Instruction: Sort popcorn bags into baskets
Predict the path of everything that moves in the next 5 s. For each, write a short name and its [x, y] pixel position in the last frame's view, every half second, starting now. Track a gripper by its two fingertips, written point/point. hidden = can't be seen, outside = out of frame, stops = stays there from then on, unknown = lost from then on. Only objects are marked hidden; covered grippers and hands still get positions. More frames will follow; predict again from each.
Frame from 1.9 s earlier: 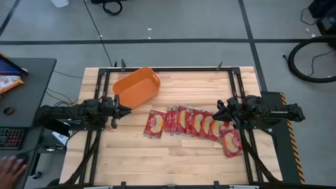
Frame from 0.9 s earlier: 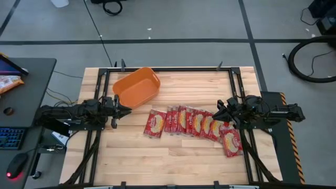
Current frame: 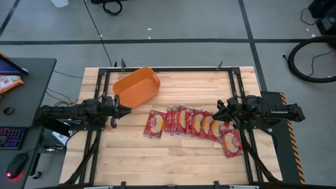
robot's left gripper: [132, 110]/[132, 112] [130, 111]/[130, 113] [136, 124]/[135, 126] [140, 129]/[139, 131] [144, 129]/[143, 133] [143, 128]/[140, 132] [140, 131]/[136, 134] [141, 133]/[138, 134] [149, 134]/[146, 138] [151, 134]/[149, 139] [150, 135]/[149, 137]

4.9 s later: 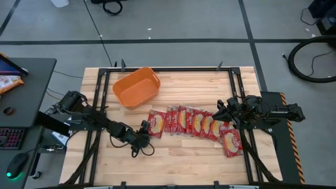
red popcorn bag: [155, 124] [154, 123] [150, 120] [149, 111] [149, 90] [144, 84] [138, 85] [135, 89] [136, 90] stops
robot's left gripper: [150, 135]/[149, 138] [147, 135]/[147, 135] [147, 123]/[147, 123] [145, 102]/[145, 102] [146, 82]/[146, 82] [143, 73]/[143, 73] [137, 78]/[137, 78] [128, 90]/[128, 90] [126, 86]/[124, 88] [138, 87]/[137, 92] [149, 105]/[148, 109]

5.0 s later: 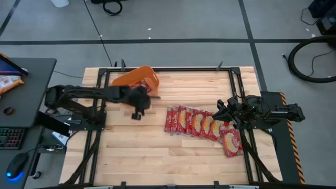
red popcorn bag: [177, 121] [177, 121] [177, 121] [177, 121] [177, 121] [177, 120] [175, 119] [166, 106] [156, 92] [147, 89] [139, 90]
robot's left gripper: [149, 105]/[148, 109] [157, 116]/[155, 120] [170, 119]/[168, 122] [172, 117]/[169, 119] [173, 115]/[170, 117] [175, 119]/[172, 119] [174, 120]/[174, 120] [161, 107]/[161, 107] [152, 93]/[152, 93] [140, 86]/[140, 86] [135, 84]/[135, 84]

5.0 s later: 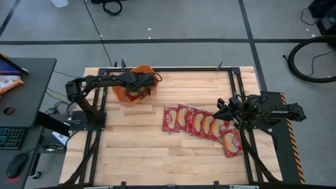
red popcorn bag: [171, 119] [171, 119] [171, 119] [171, 119] [171, 119] [172, 119] [171, 116] [160, 102] [146, 86] [139, 87] [136, 87]
robot's left gripper: [135, 84]/[135, 84] [144, 87]/[145, 91] [160, 104]/[158, 108] [166, 109]/[162, 115] [166, 113]/[161, 116] [167, 118]/[164, 121] [164, 121]/[164, 121] [158, 104]/[158, 105] [138, 87]/[139, 88] [133, 89]/[134, 89] [136, 89]/[138, 92]

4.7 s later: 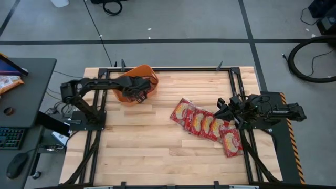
red popcorn bag: [192, 120] [192, 120] [192, 120] [192, 120] [192, 120] [192, 120] [191, 120] [191, 120] [183, 110] [162, 88] [140, 84]
robot's left gripper: [133, 89]/[134, 90] [145, 92]/[146, 95] [159, 103]/[159, 106] [172, 105]/[170, 108] [186, 113]/[183, 115] [187, 118]/[184, 118] [191, 121]/[189, 121] [190, 124]/[190, 124] [183, 115]/[182, 115] [161, 90]/[161, 90] [141, 86]/[141, 86]

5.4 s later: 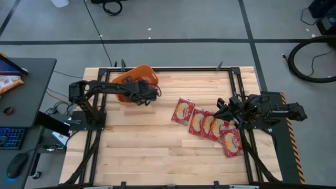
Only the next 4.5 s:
robot's left gripper: [133, 87]/[133, 87] [133, 84]/[134, 87] [148, 91]/[150, 95] [166, 104]/[166, 108] [184, 114]/[183, 118] [199, 122]/[198, 126] [196, 122]/[194, 125] [189, 128]/[189, 129] [175, 130]/[175, 131] [164, 130]/[163, 130]
robot's right gripper: [215, 117]/[213, 115] [215, 117]/[213, 115] [215, 117]/[213, 115] [215, 117]/[213, 115] [215, 117]/[213, 115] [215, 117]/[213, 115] [215, 116]/[214, 115] [215, 116]/[214, 115] [210, 105]/[209, 104] [203, 113]/[203, 112]

